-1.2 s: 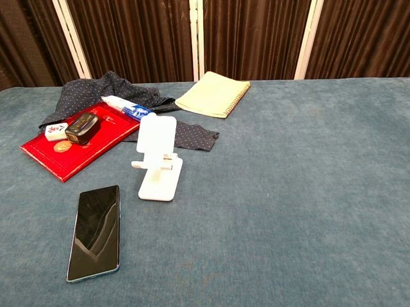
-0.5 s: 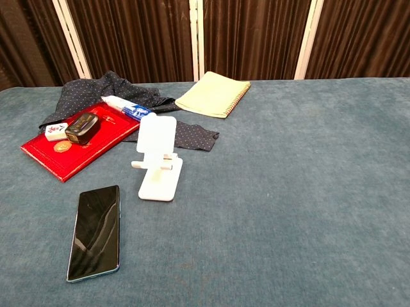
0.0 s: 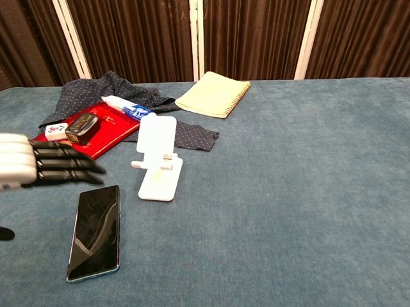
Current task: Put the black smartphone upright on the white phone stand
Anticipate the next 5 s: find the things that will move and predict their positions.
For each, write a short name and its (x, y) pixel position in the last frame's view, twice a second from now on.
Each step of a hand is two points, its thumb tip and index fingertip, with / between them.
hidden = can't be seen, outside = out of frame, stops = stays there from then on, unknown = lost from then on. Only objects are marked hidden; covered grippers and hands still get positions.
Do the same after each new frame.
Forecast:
black smartphone: (95, 233) (95, 233) (95, 233) (95, 233) (93, 234) (92, 221) (110, 142) (126, 105) (148, 110) (157, 115) (156, 119)
five-fingered robot hand: (13, 235)/(102, 182) (36, 246)/(124, 215) (54, 241)/(136, 219) (64, 238)/(135, 221) (68, 240)/(120, 229) (67, 230)/(118, 214) (85, 151)/(134, 142) (104, 110)/(152, 110) (127, 111)/(176, 118) (136, 113)/(185, 123) (134, 117)/(184, 128)

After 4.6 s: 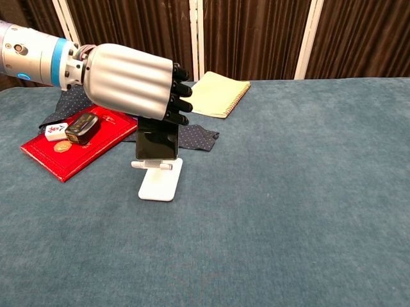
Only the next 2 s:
black smartphone: (158, 115) (155, 120) (154, 123) stops
five-fingered robot hand: (137, 113)/(187, 123) (134, 118)/(183, 129) (128, 120)/(181, 135) (123, 104)/(200, 119) (88, 54)/(106, 1)

